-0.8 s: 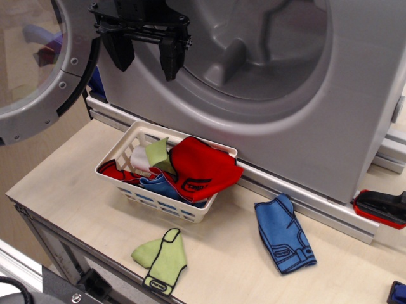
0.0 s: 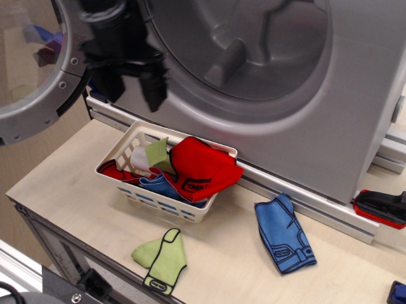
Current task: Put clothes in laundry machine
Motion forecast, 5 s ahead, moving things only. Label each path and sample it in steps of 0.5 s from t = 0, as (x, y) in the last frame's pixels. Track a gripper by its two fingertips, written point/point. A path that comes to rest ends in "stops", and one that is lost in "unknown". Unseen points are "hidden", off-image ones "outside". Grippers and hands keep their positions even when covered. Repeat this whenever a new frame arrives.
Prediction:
white plastic basket: (166, 172) (166, 172) (166, 172) (167, 173) (167, 173) (174, 174) (178, 175) stops
red shirt: (190, 170) (190, 170) (190, 170) (190, 174) (189, 174) (193, 149) (206, 119) (232, 84) (258, 48) (274, 40) (277, 53)
blue toy jeans: (166, 192) (166, 192) (166, 192) (164, 193) (163, 193) (159, 170) (168, 143) (193, 109) (219, 76) (235, 67) (237, 80)
green sock: (161, 156) (161, 156) (161, 156) hidden hidden hidden hidden hidden hidden hidden (248, 34)
white cloth: (150, 164) (150, 164) (150, 164) (159, 177) (166, 184) (183, 170) (204, 147) (232, 112) (259, 76) hidden hidden
black robot gripper: (113, 102)/(154, 111) (119, 135)/(162, 134) (137, 167)/(178, 170) (143, 179)/(187, 184) (148, 187)/(192, 191) (155, 158)/(182, 163) (170, 127)/(188, 132) (197, 93)/(215, 98) (225, 59)/(242, 63) (240, 49)/(259, 53) (232, 48)/(265, 51)

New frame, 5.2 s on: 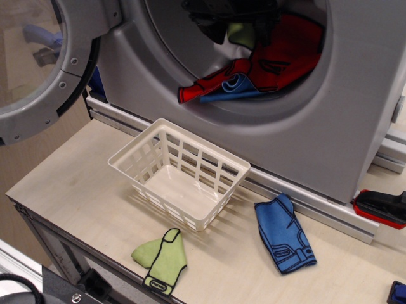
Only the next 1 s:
green sock: (240, 35) (236, 43) (231, 50)
white cloth: (232, 52) (228, 49) (225, 46)
black robot gripper: (219, 44)/(264, 46) (177, 53)/(223, 59) (135, 63)/(182, 71)

